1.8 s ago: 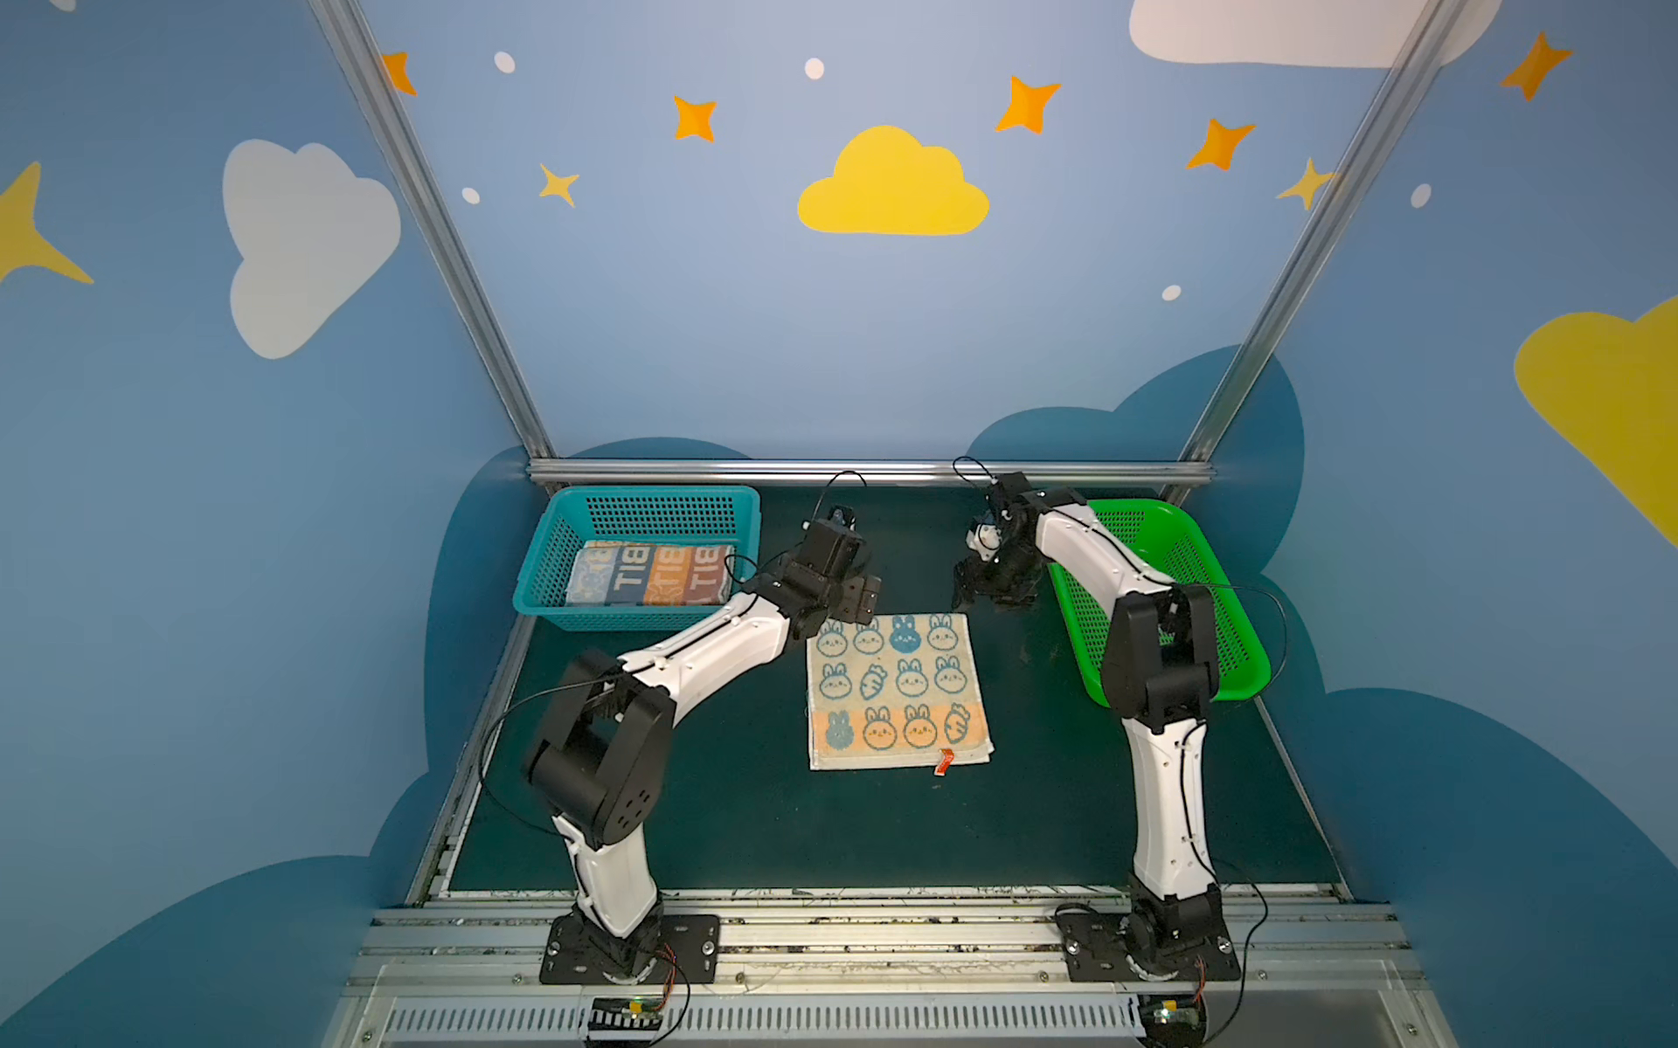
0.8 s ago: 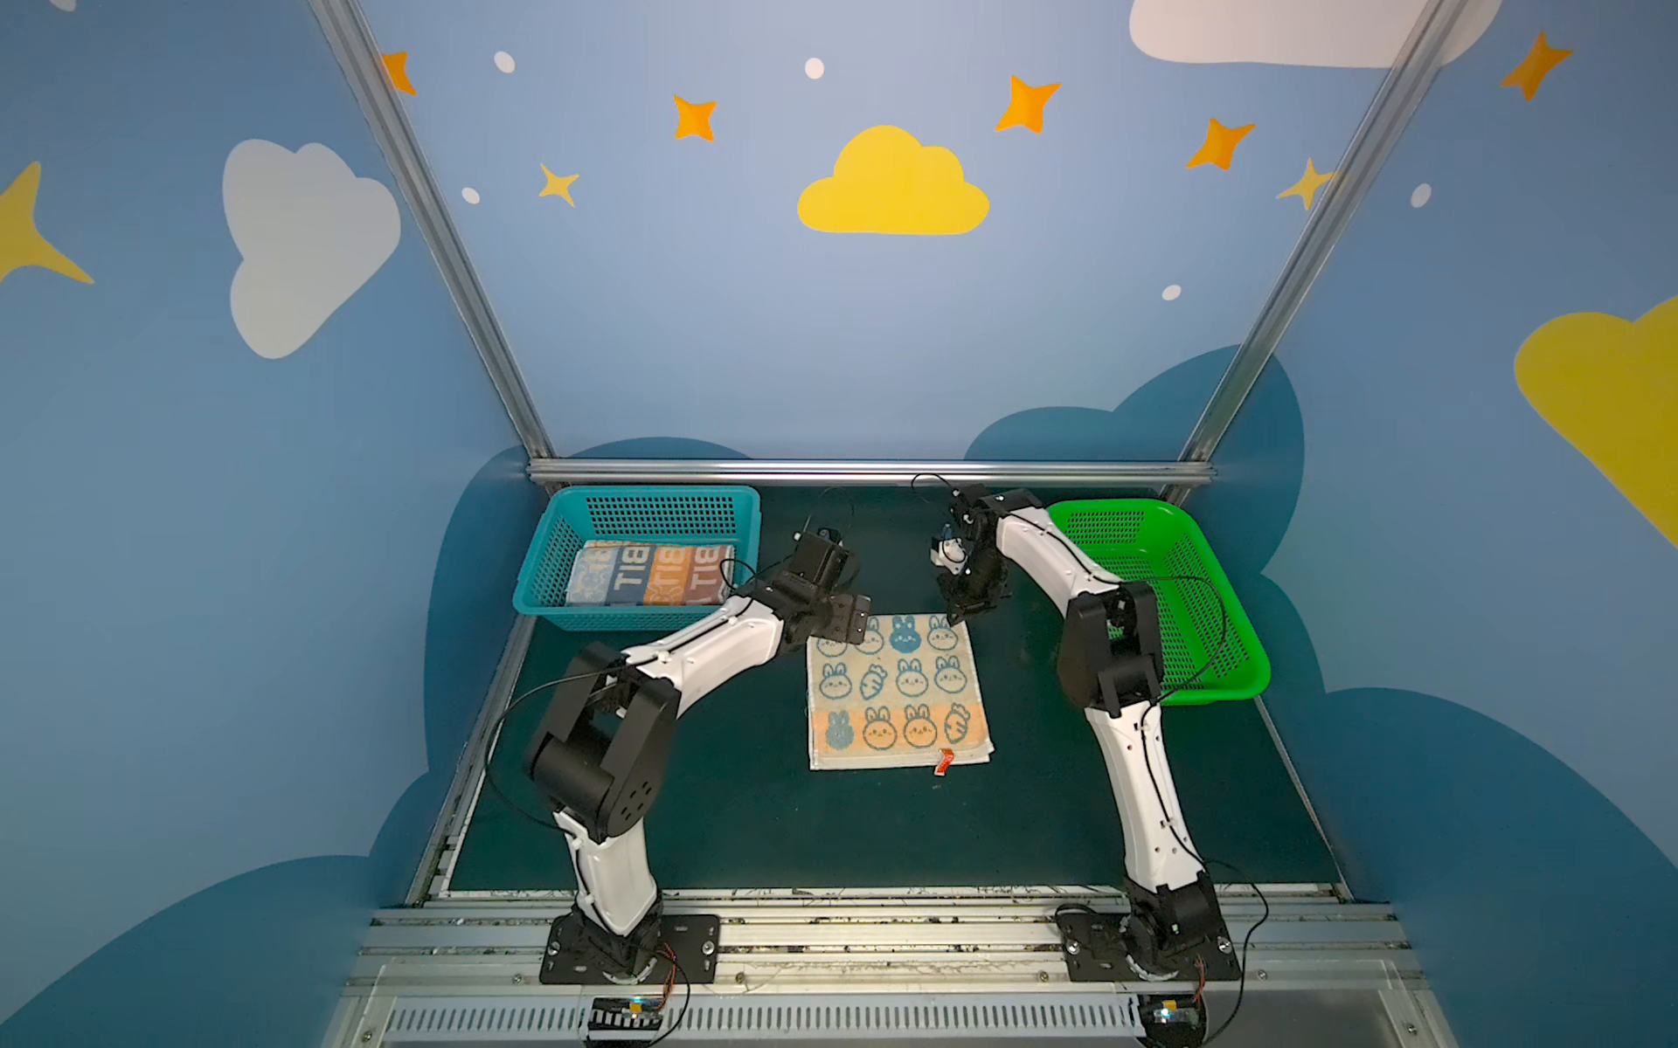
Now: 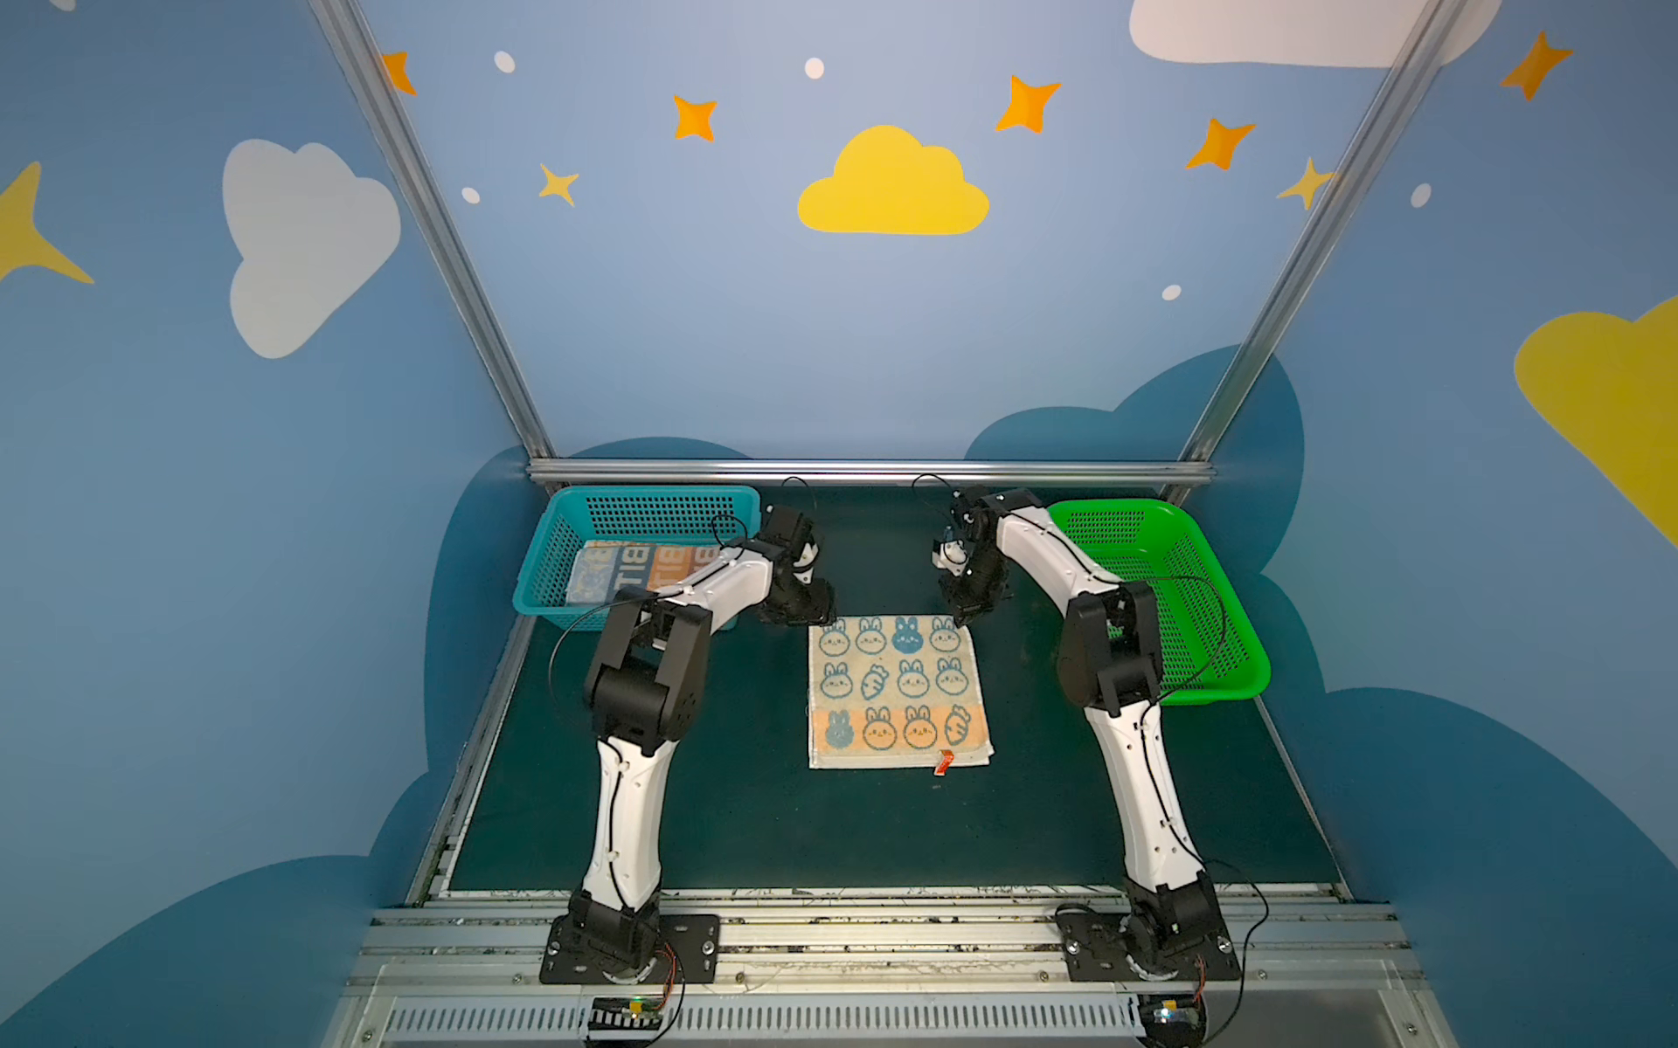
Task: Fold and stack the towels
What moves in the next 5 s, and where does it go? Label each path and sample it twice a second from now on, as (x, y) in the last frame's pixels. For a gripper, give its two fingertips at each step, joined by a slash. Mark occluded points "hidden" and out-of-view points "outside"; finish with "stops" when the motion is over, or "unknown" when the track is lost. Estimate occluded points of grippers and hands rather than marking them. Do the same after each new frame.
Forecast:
left gripper: (829, 624)/(834, 608) (819, 626)/(824, 617) (816, 626)/(821, 618) (813, 615)/(818, 607) (813, 638)/(818, 629) (813, 667)/(818, 657) (814, 678)/(819, 667) (814, 685)/(820, 675) (815, 693)/(821, 683) (831, 699)/(839, 682) (849, 705)/(861, 679)
right gripper: (960, 624)/(954, 613) (960, 624)/(954, 613) (962, 624)/(957, 613) (967, 610)/(961, 599) (974, 636)/(969, 626) (982, 669)/(977, 659) (982, 679)/(977, 668) (982, 685)/(976, 674) (981, 691)/(976, 680) (974, 691)/(974, 670) (967, 689)/(973, 657)

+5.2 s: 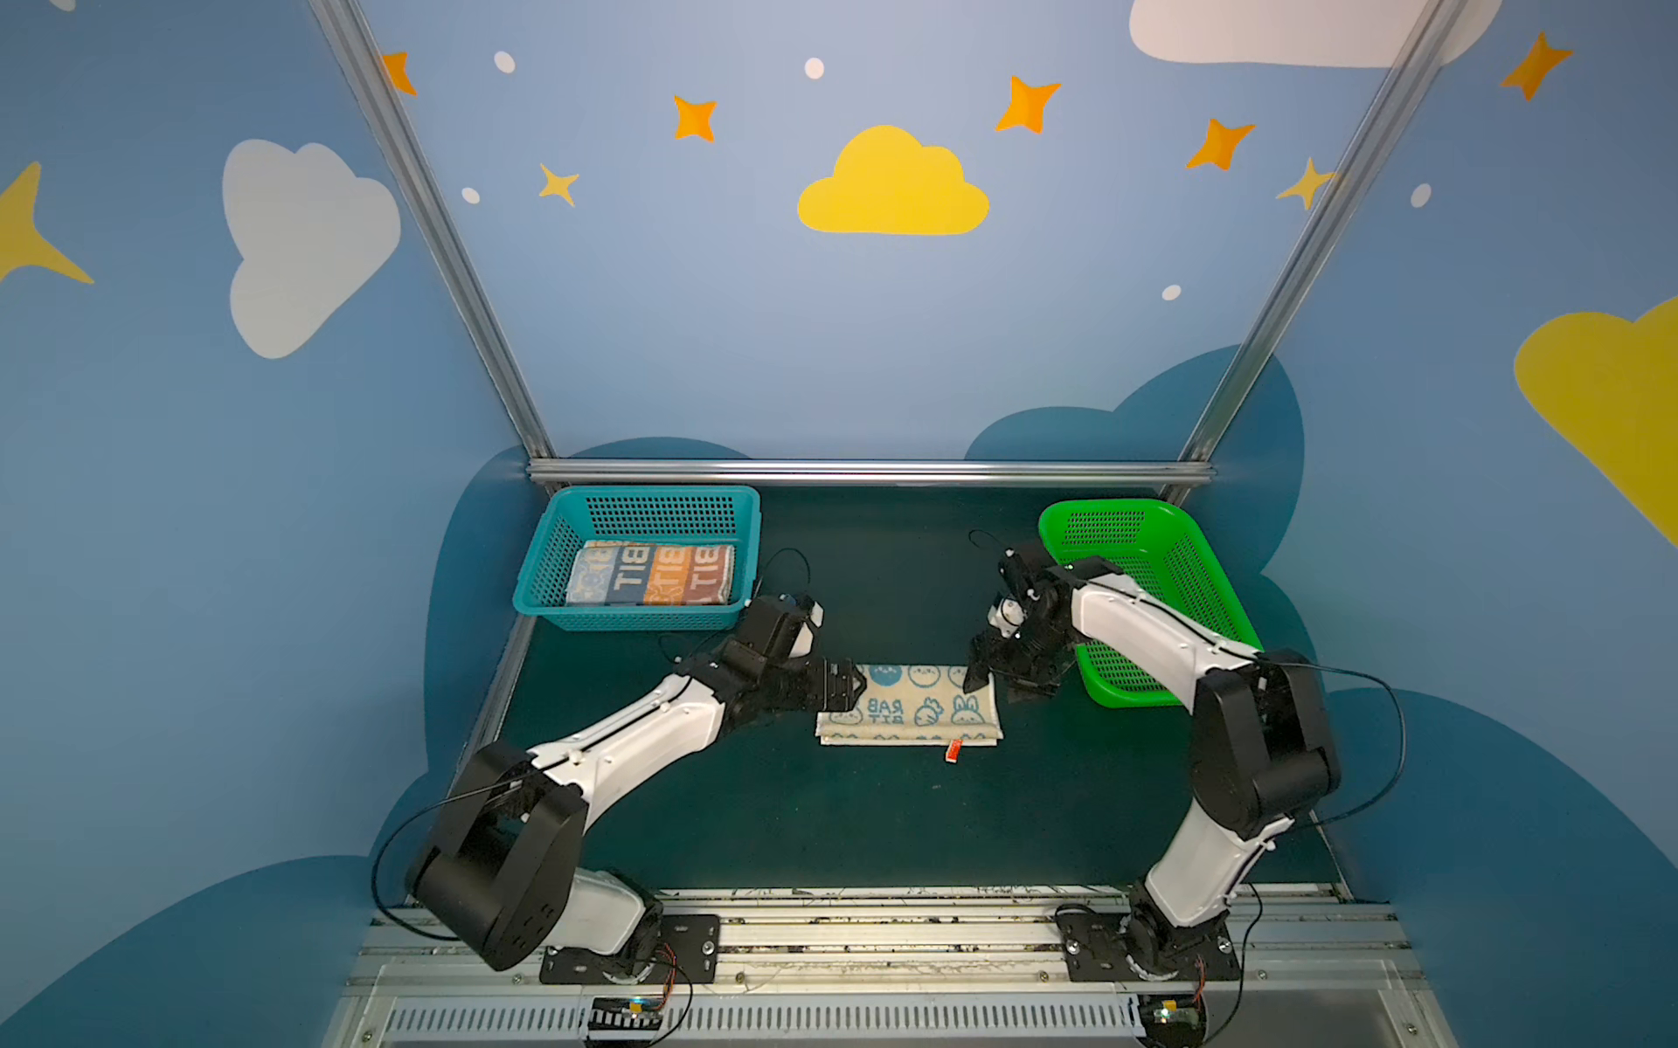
cream rabbit-print towel: (907, 705) (907, 705) (907, 705) (907, 705) (907, 705) (907, 705) (907, 706) (906, 708) (894, 686) (816, 584) (735, 559)
left gripper: (855, 707)/(868, 679) (880, 729)/(894, 705) (884, 738)/(899, 717) (879, 727)/(893, 705) (873, 712)/(886, 689) (868, 697)/(878, 673) (866, 708)/(875, 685) (856, 717)/(864, 697) (835, 684)/(844, 672) (783, 566)/(793, 558) (686, 552)/(696, 544)
right gripper: (965, 689)/(973, 652) (940, 704)/(956, 665) (934, 702)/(954, 662) (939, 691)/(960, 653) (945, 681)/(966, 643) (952, 671)/(973, 634) (945, 695)/(961, 655) (937, 709)/(950, 667) (926, 695)/(939, 653) (892, 609)/(909, 567) (846, 583)/(862, 543)

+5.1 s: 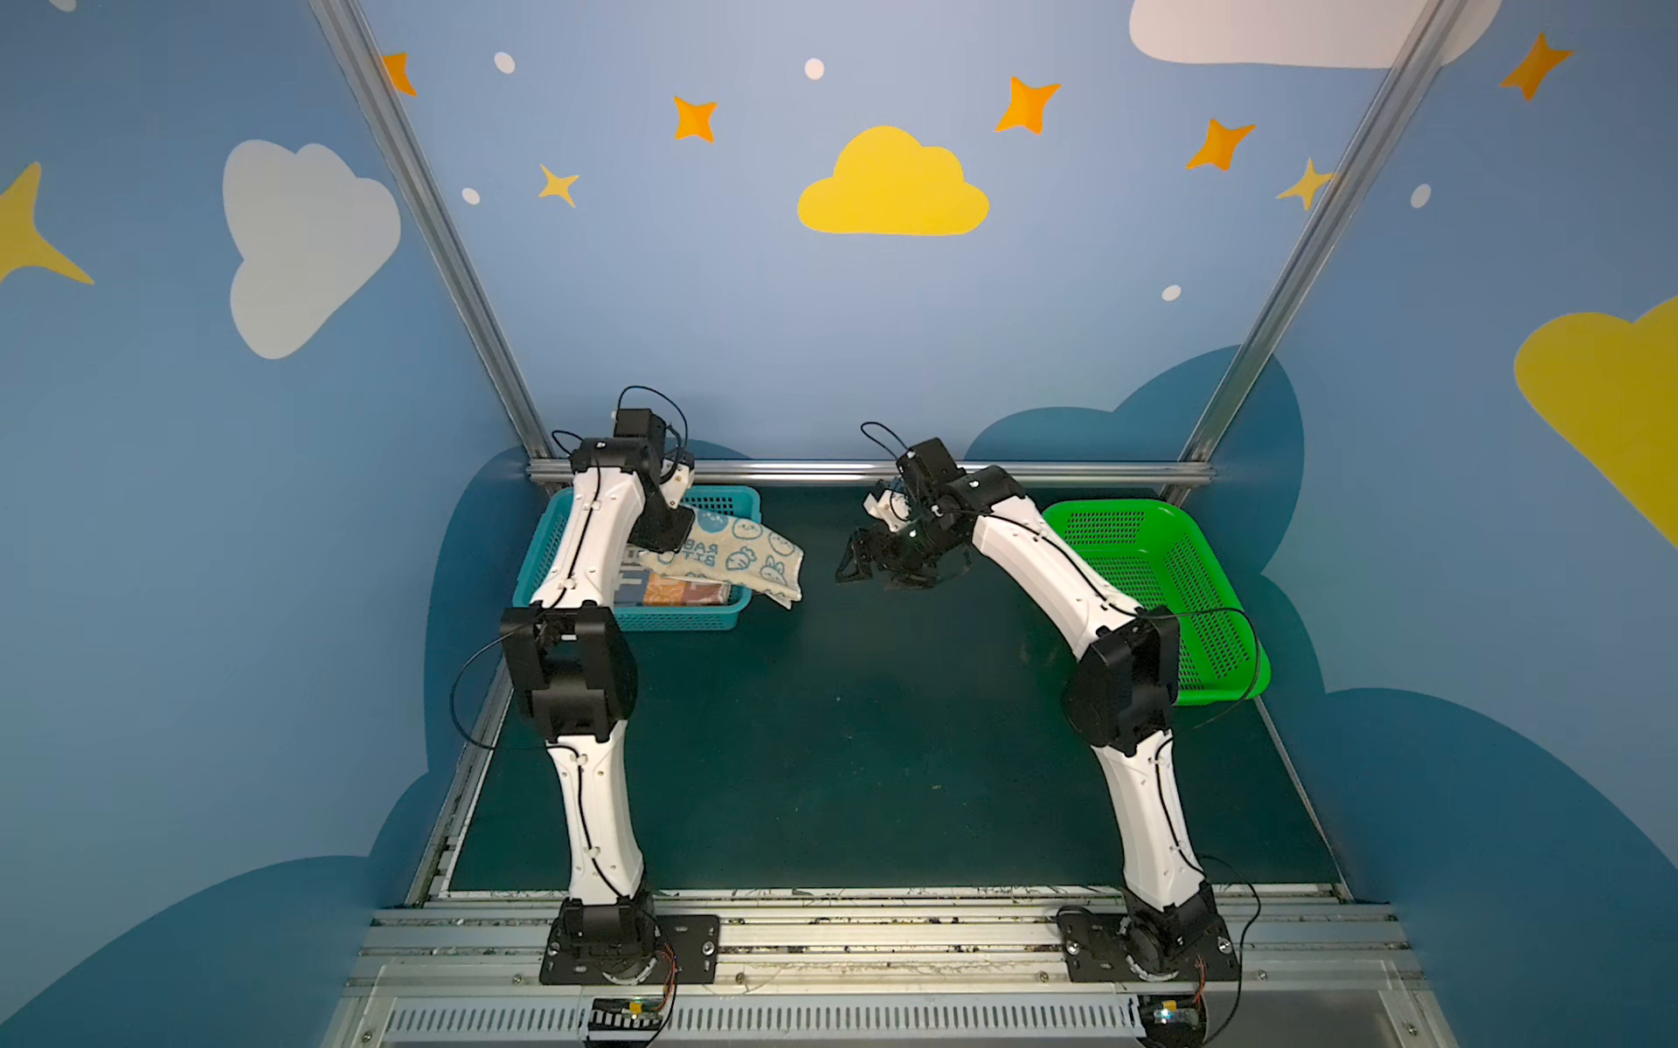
cream rabbit-print towel: (718, 555) (696, 557) (678, 560) (668, 565) stops
green plastic basket: (1156, 600) (1156, 600) (1156, 600) (1156, 600) (1156, 600) (1156, 600) (1156, 600) (1104, 594) (1038, 587) (975, 581) (933, 579)
left gripper: (666, 550)/(676, 542) (641, 556)/(651, 548) (627, 553)/(637, 546) (616, 563)/(626, 555) (616, 574)/(628, 566) (705, 571)/(720, 549) (816, 565)/(834, 524) (845, 587)/(864, 545) (853, 618)/(872, 579) (854, 646)/(872, 609) (811, 666)/(824, 628)
right gripper: (836, 579)/(852, 540) (824, 581)/(840, 541) (817, 588)/(835, 546) (815, 589)/(834, 548) (813, 587)/(832, 548) (905, 589)/(918, 550) (1020, 592)/(1027, 552) (995, 595)/(998, 555) (935, 598)/(935, 558) (877, 596)/(875, 558) (882, 582)/(886, 544)

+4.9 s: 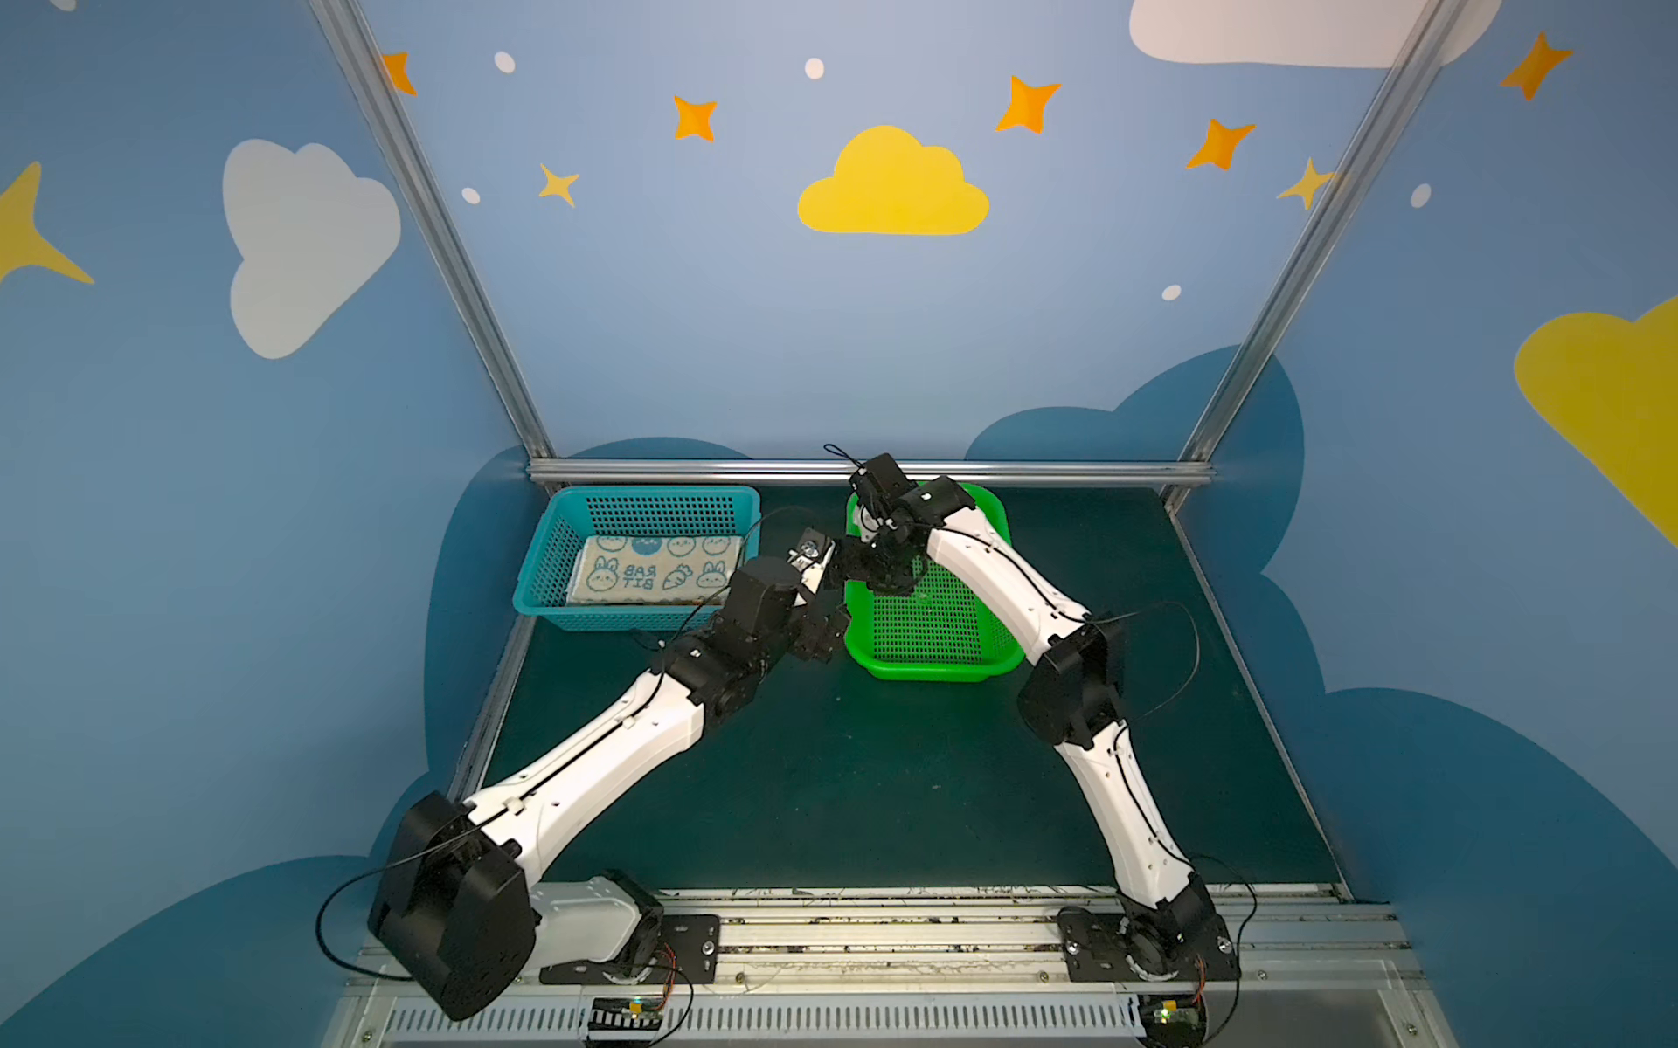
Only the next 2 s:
left gripper: (831, 660)/(847, 624) (729, 692)/(731, 645) (705, 692)/(705, 650) stops
right gripper: (842, 582)/(842, 545) (1046, 584)/(1065, 542) (1065, 692)/(1072, 650) (1065, 685)/(1071, 644) (1065, 677)/(1070, 638)

